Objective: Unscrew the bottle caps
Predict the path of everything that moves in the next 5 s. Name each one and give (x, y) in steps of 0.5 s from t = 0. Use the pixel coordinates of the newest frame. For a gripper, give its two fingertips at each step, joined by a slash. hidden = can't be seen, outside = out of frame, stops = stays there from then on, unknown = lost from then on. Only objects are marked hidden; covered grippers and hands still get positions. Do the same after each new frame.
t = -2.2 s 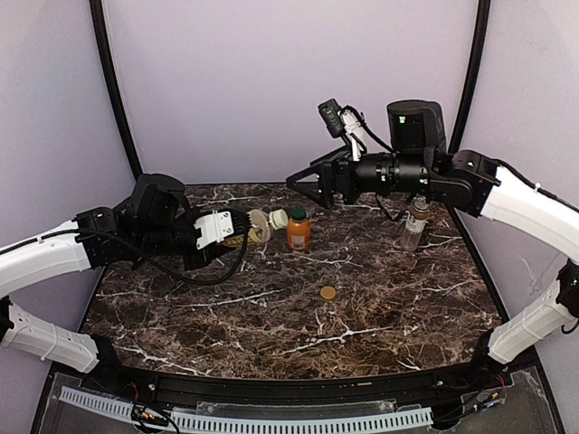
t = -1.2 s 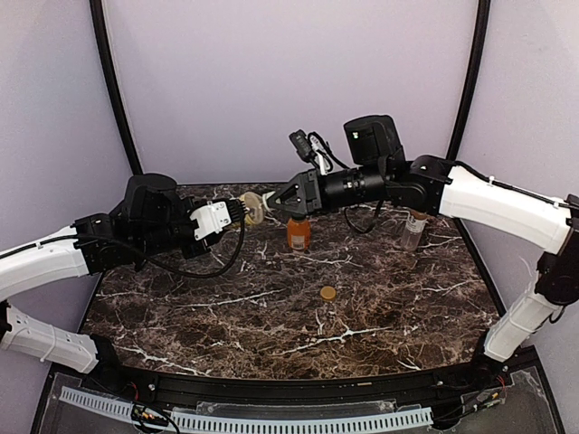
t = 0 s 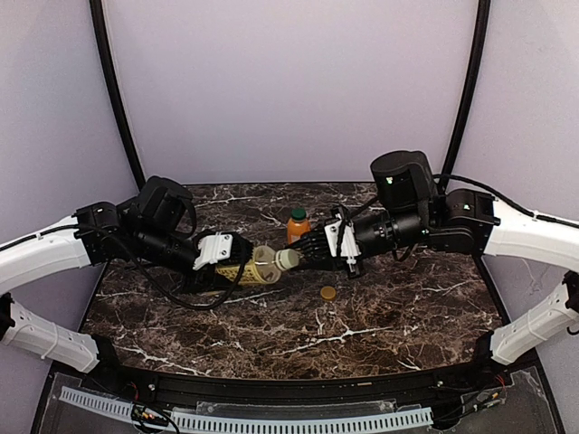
yellow-labelled tea bottle: (242, 269) (242, 251) (237, 229) (231, 219) (233, 241) (237, 271) (239, 276) (239, 277) (236, 278) (235, 257) (232, 225)
cream bottle cap: (288, 259) (283, 241) (274, 217) (269, 205) (273, 231) (280, 266) (282, 270) (282, 271) (278, 270) (275, 248) (269, 214)
robot's left gripper: (242, 271)/(240, 287) (235, 268)/(233, 284) (223, 221)/(227, 236) (219, 211)/(224, 226) (225, 228)/(228, 244) (235, 276)/(232, 293) (237, 278)/(234, 294) (237, 279)/(234, 295) (233, 282)/(230, 298) (230, 248)/(231, 264) (221, 220)/(225, 235)
robot's right gripper: (293, 265)/(290, 251) (297, 277)/(291, 219) (270, 202)/(289, 194) (267, 208)/(273, 207) (271, 228)/(274, 221) (284, 279)/(281, 262) (288, 279)/(284, 262) (286, 279)/(283, 262) (286, 283)/(282, 252) (275, 226)/(291, 189) (263, 210)/(282, 203)

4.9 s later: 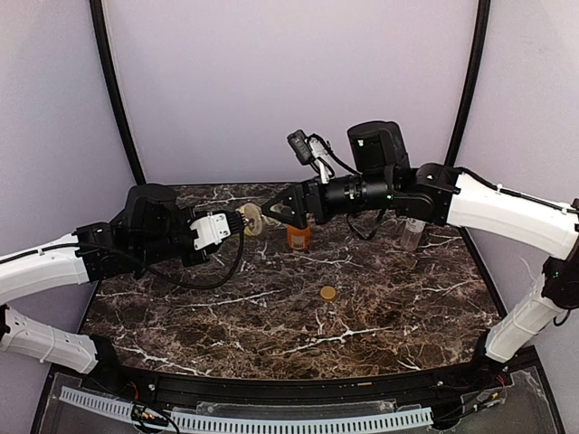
yellow-labelled tea bottle: (233, 225) (232, 224) (238, 238) (250, 255) (240, 270) (236, 269) (235, 262) (234, 260) (235, 257) (239, 243) (241, 242)
cream bottle cap: (270, 214) (269, 211) (279, 228) (297, 246) (298, 243) (332, 240) (353, 261) (356, 292) stops
robot's left gripper: (221, 221)/(226, 236) (221, 219)/(225, 234) (233, 240)/(235, 256) (249, 254)/(249, 270) (235, 278)/(234, 293) (232, 273)/(231, 288) (230, 263)/(231, 278) (230, 263)/(231, 278) (230, 263)/(231, 278) (238, 251)/(238, 266) (243, 252)/(243, 267)
robot's right gripper: (263, 210)/(283, 201) (266, 214)/(272, 211) (283, 241)/(285, 231) (301, 254)/(299, 239) (298, 246)/(294, 230) (328, 221)/(331, 211) (353, 291)/(360, 287) (353, 297)/(360, 293) (338, 289)/(364, 271) (291, 232)/(298, 197) (268, 231)/(270, 209)

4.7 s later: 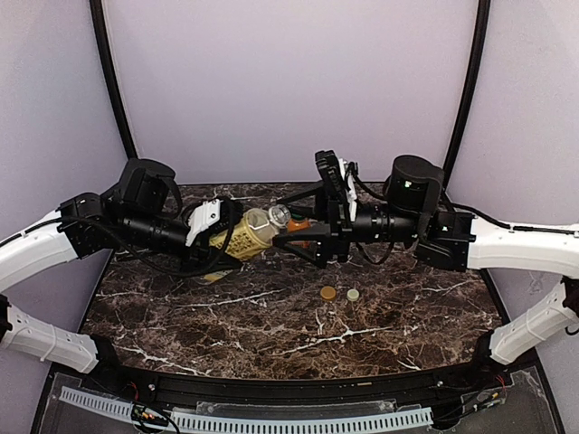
yellow-labelled tea bottle: (242, 241) (240, 243) (263, 238) (342, 221) (381, 215) stops
robot's left gripper: (241, 250)/(241, 265) (243, 253)/(243, 268) (239, 231)/(244, 276) (228, 222)/(239, 267) (228, 221)/(238, 266) (228, 222)/(238, 267) (228, 222)/(238, 267) (180, 227)/(202, 254) (140, 247)/(166, 258) (133, 252)/(160, 258) (134, 251)/(160, 258)
robot's right gripper: (275, 240)/(278, 204) (265, 226)/(266, 211) (268, 215)/(272, 203) (367, 185)/(378, 180) (375, 190)/(385, 187) (371, 193)/(394, 186) (357, 159)/(383, 149) (285, 205)/(306, 187) (287, 209)/(306, 196) (290, 217)/(304, 207) (293, 219)/(302, 212)

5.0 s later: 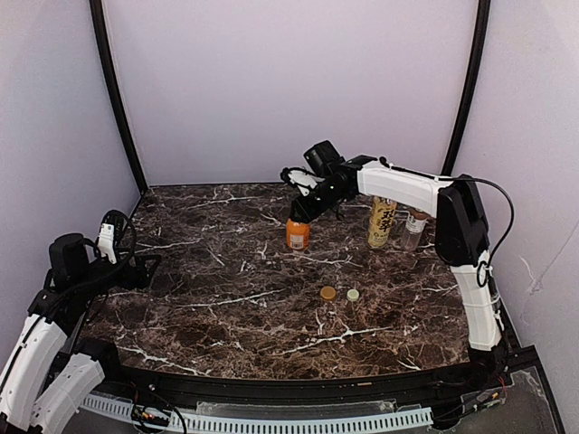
orange juice bottle: (298, 231) (275, 224) (228, 219) (193, 213) (188, 209) (186, 203) (184, 200) (184, 200) (184, 201) (192, 242) (196, 265)
green bottle cap: (298, 213) (281, 205) (240, 198) (209, 190) (207, 187) (208, 187) (212, 192) (213, 194) (214, 196) (222, 230) (223, 252)
robot's left gripper: (134, 251)/(160, 258) (136, 240)/(161, 253) (178, 209)/(194, 241) (193, 211)/(205, 241) (197, 213)/(205, 234) (179, 182)/(191, 208) (184, 184)/(193, 212) (184, 184)/(193, 211) (184, 185)/(193, 212) (198, 224)/(202, 253) (209, 267)/(205, 294)
robot's right gripper: (293, 218)/(302, 212) (280, 213)/(289, 208) (217, 197)/(225, 191) (204, 198)/(212, 191) (202, 194)/(212, 188) (211, 204)/(230, 203) (216, 193)/(229, 196) (214, 191)/(225, 194) (210, 197)/(217, 199) (219, 231)/(223, 223) (226, 267)/(220, 247)

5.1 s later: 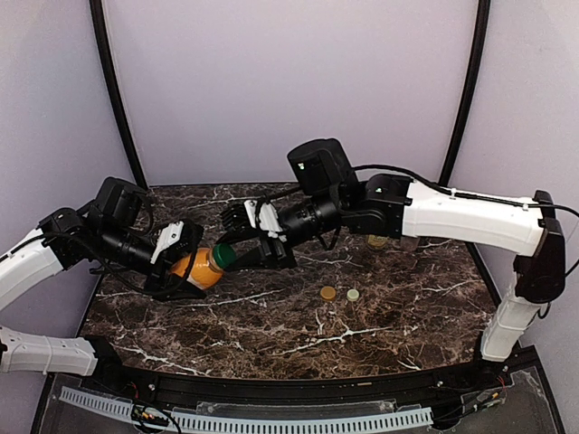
orange juice bottle: (197, 269) (197, 269) (199, 257) (195, 229) (194, 226) (194, 227) (196, 254) (195, 277) (196, 274) (196, 258) (196, 238)
green bottle cap: (223, 256) (224, 257) (222, 241) (220, 212) (220, 209) (220, 210) (224, 241) (223, 271) (223, 267) (223, 246) (222, 222)
robot's left gripper: (209, 267)/(205, 294) (209, 267)/(205, 294) (209, 261)/(206, 288) (199, 220)/(207, 247) (198, 218)/(206, 245) (197, 218)/(206, 245) (208, 256)/(207, 284) (209, 270)/(203, 299) (209, 271)/(203, 300) (204, 258)/(204, 286) (199, 226)/(206, 253)
robot's right gripper: (226, 268)/(220, 247) (226, 269)/(220, 248) (225, 271)/(219, 219) (219, 195)/(242, 183) (211, 199)/(231, 196) (214, 207)/(222, 206) (224, 263)/(224, 245) (228, 281)/(221, 259) (229, 284)/(220, 260) (231, 268)/(230, 211) (216, 202)/(237, 197)

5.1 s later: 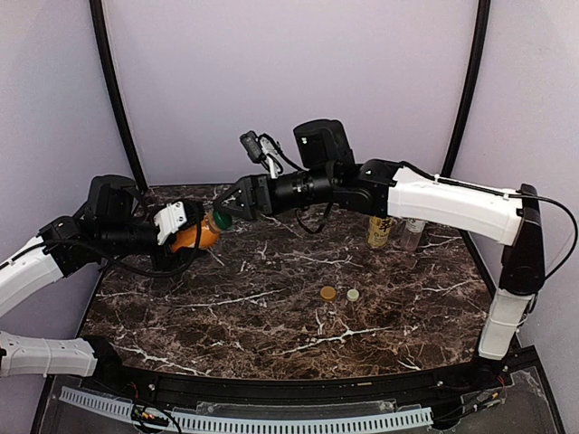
orange juice bottle: (195, 235) (194, 235) (194, 236) (196, 265) (191, 266) (181, 249) (181, 248) (182, 247) (183, 239) (185, 231) (185, 231)
green bottle cap: (222, 219) (222, 219) (221, 219) (236, 249) (247, 250) hidden hidden hidden (379, 294) stops
robot's left gripper: (198, 225)/(206, 252) (198, 225)/(206, 252) (197, 225)/(205, 252) (203, 262)/(202, 290) (197, 261)/(199, 288) (186, 254)/(194, 275) (184, 251)/(193, 272) (186, 252)/(194, 273) (191, 243)/(197, 265) (196, 234)/(199, 256) (196, 234)/(199, 256)
robot's right gripper: (215, 206)/(236, 202) (209, 209)/(229, 208) (215, 219)/(223, 218) (235, 277)/(233, 259) (268, 237)/(274, 221) (374, 292)/(386, 286) (373, 292)/(385, 287) (365, 297)/(388, 288) (271, 238)/(293, 211) (190, 199)/(206, 175) (183, 214)/(194, 197)

